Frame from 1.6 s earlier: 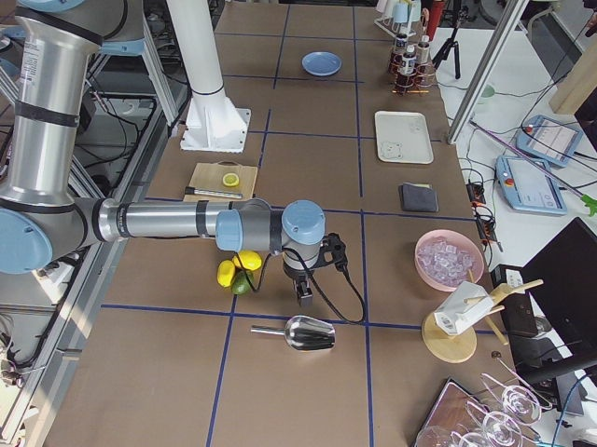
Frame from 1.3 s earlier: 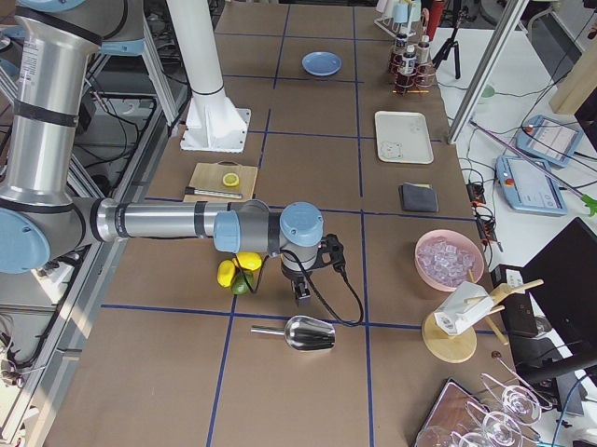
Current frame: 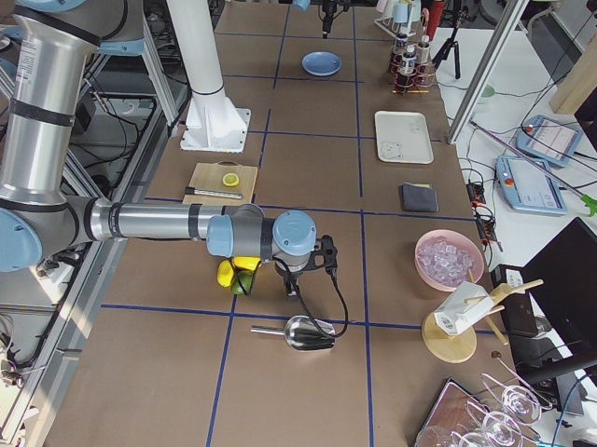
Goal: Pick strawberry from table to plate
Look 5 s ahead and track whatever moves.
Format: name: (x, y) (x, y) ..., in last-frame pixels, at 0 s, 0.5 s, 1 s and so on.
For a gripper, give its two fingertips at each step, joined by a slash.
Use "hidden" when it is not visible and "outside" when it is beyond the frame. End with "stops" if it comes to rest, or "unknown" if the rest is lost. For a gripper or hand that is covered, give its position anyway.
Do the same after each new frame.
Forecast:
blue plate: (321, 63) (321, 63) (321, 64) (321, 67) (327, 78) (317, 100) (308, 123) (307, 128) stops
robot's left gripper: (328, 32)/(324, 37) (325, 46)/(321, 51) (324, 51)/(321, 56) (325, 57)/(325, 57) (331, 66)/(331, 66) (314, 99)/(314, 99) (307, 114)/(307, 114) (308, 116)/(308, 116) (308, 116)/(307, 117) (307, 106)/(306, 108) (307, 101)/(306, 104)
robot's right gripper: (286, 260)/(290, 292) (287, 260)/(291, 291) (287, 259)/(292, 291) (288, 258)/(292, 290) (289, 256)/(294, 288) (289, 256)/(294, 288) (288, 257)/(293, 288) (288, 257)/(293, 288) (288, 255)/(294, 286) (293, 247)/(296, 276) (308, 241)/(309, 267)

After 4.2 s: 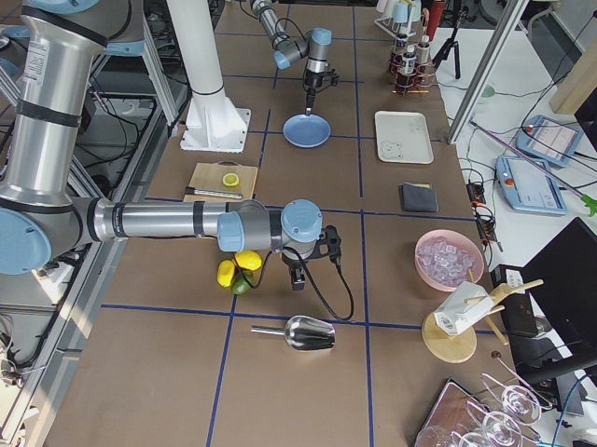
red strawberry: hidden (310, 254) (310, 254) hidden hidden hidden hidden hidden (315, 125) (312, 126) (308, 129)
robot's left gripper: (308, 112)/(307, 115) (307, 102)/(306, 105) (307, 101)/(306, 104) (306, 101)/(306, 104) (307, 100)/(306, 103) (307, 99)/(306, 102) (307, 99)/(306, 102) (311, 88)/(310, 90) (319, 66)/(320, 67) stops
robot's right gripper: (290, 251)/(295, 281) (299, 244)/(301, 271) (314, 238)/(313, 263) (313, 240)/(312, 264) (310, 242)/(310, 265) (309, 244)/(309, 263) (309, 243)/(310, 251) (319, 178)/(318, 186) (314, 129)/(312, 136) (313, 125)/(311, 131) (310, 128)/(307, 134)

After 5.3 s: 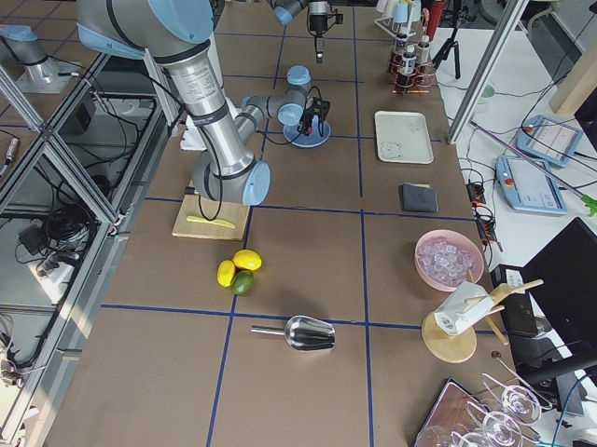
robot's left gripper: (319, 62)/(319, 64) (319, 62)/(319, 64) (319, 62)/(319, 63) (323, 51)/(321, 54) (334, 23)/(329, 29) outside outside outside outside stops
robot's right gripper: (309, 129)/(306, 135) (309, 125)/(304, 137) (311, 114)/(304, 130) (313, 125)/(305, 145) (308, 183)/(306, 209) (304, 245)/(307, 275) (299, 266)/(301, 298) (294, 274)/(292, 306) stops

